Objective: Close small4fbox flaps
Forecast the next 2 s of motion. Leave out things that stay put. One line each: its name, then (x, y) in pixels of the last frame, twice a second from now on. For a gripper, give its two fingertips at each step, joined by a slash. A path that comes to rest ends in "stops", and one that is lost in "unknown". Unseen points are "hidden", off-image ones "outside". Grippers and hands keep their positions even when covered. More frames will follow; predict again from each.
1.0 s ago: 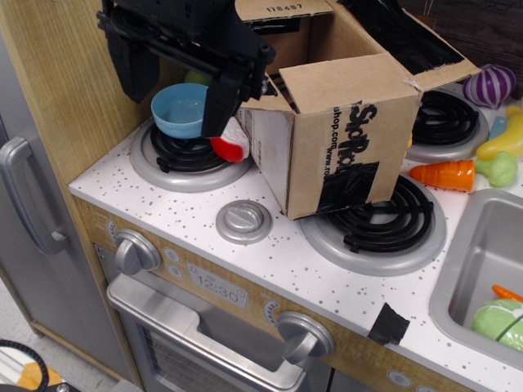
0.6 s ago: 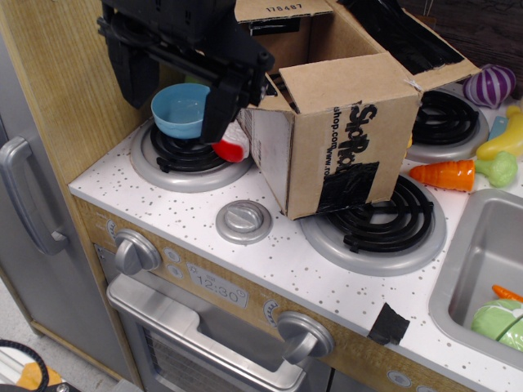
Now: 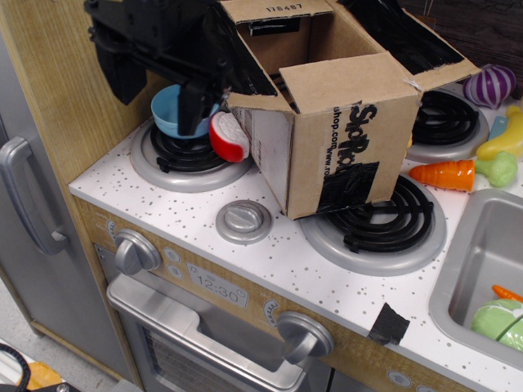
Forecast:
black robot gripper: (126, 104)/(186, 136) (133, 99)/(187, 131) (158, 56)/(211, 90) (202, 27)/(254, 63) (248, 29)/(297, 63)

